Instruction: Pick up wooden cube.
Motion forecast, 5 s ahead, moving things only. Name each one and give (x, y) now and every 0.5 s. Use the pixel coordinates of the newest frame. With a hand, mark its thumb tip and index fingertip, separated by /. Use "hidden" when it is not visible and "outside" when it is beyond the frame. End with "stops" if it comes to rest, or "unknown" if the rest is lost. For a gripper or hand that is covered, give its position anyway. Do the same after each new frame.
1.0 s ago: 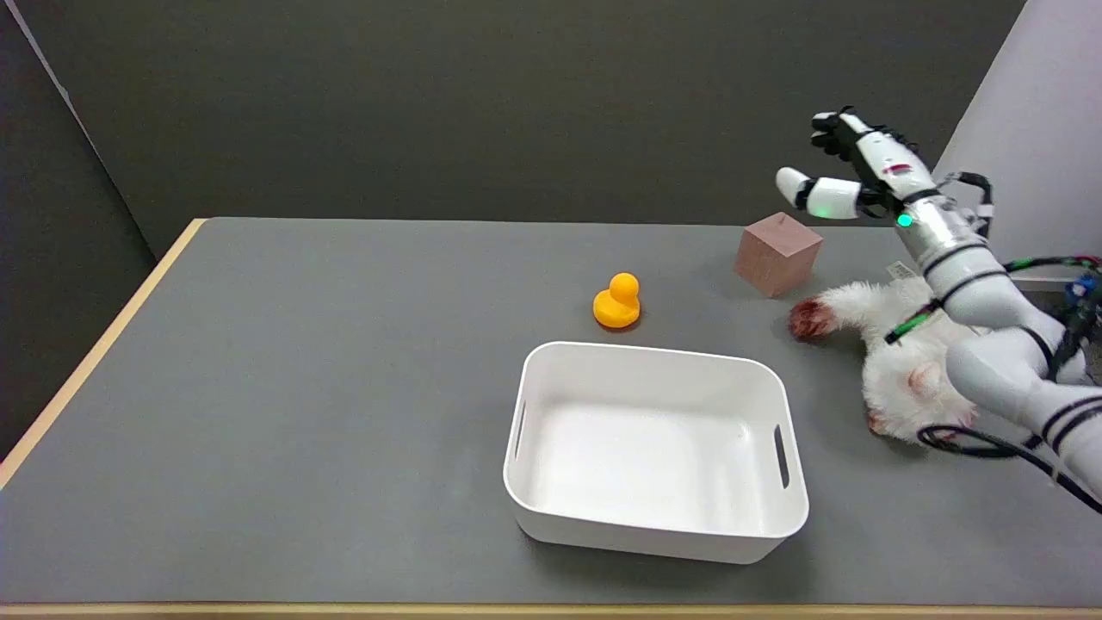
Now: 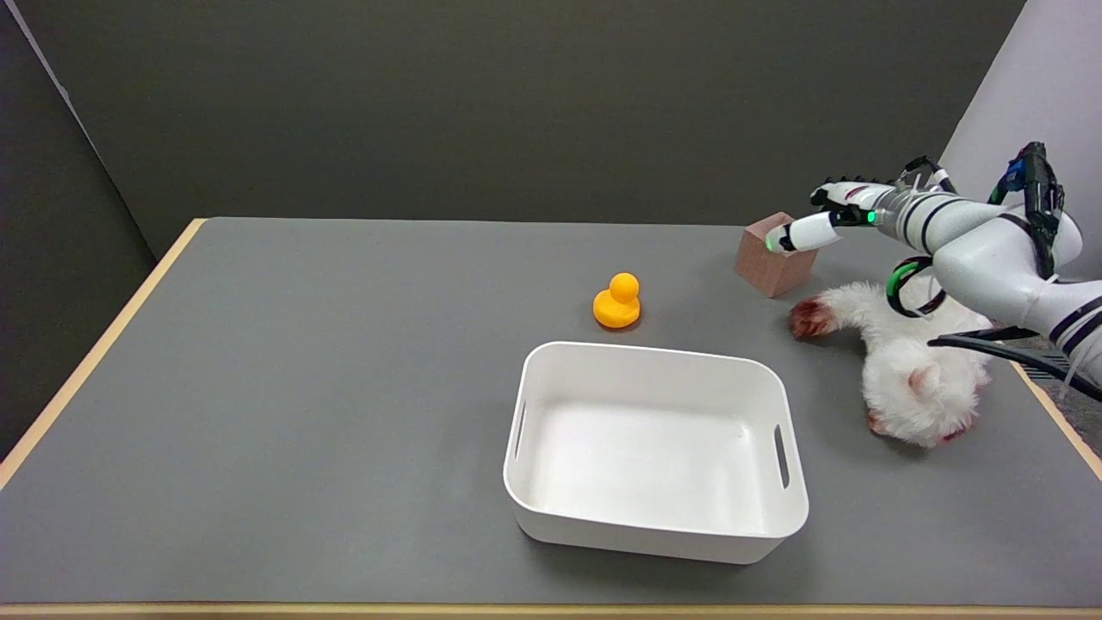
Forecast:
brown wooden cube: (778, 253) (778, 253) (778, 253) (777, 253) (766, 251) (750, 247) stops
white robot hand: (770, 241)/(813, 201) (779, 255)/(824, 216) (780, 266)/(826, 231) (774, 271)/(820, 238) (760, 272)/(806, 239) (746, 273)/(792, 237) (743, 273)/(783, 235) (741, 268)/(779, 233) (738, 263)/(778, 226) (734, 238)/(777, 189) (728, 222)/(768, 169)

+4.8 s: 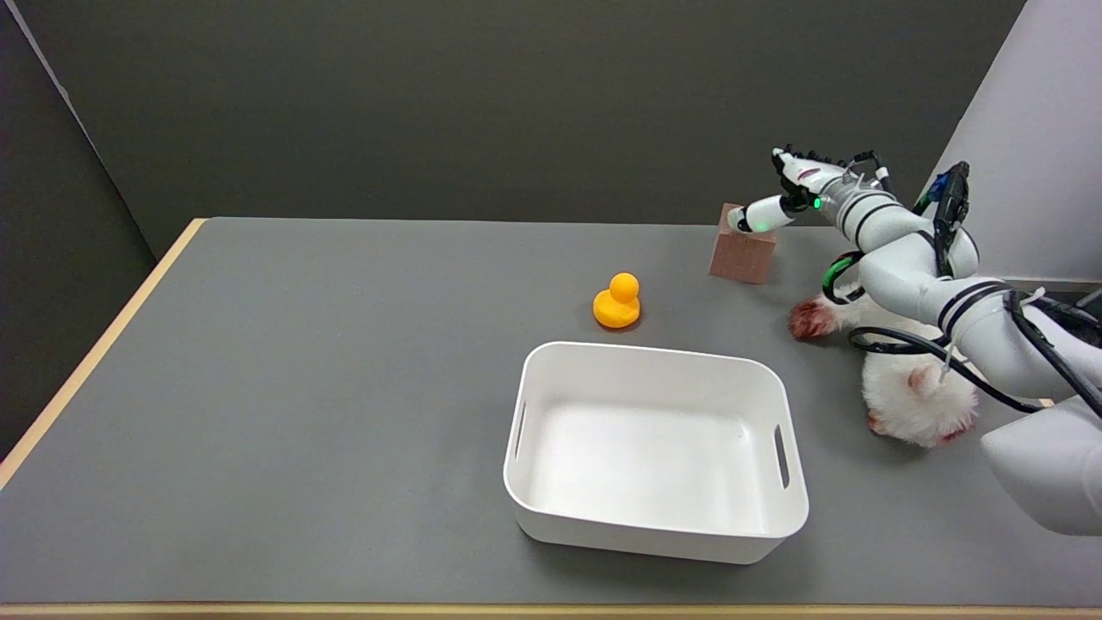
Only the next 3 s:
white robot hand: (732, 219)/(773, 167) (723, 227)/(761, 172) (719, 236)/(755, 184) (717, 245)/(751, 195) (718, 255)/(751, 205) (718, 262)/(750, 212) (709, 255)/(744, 205)

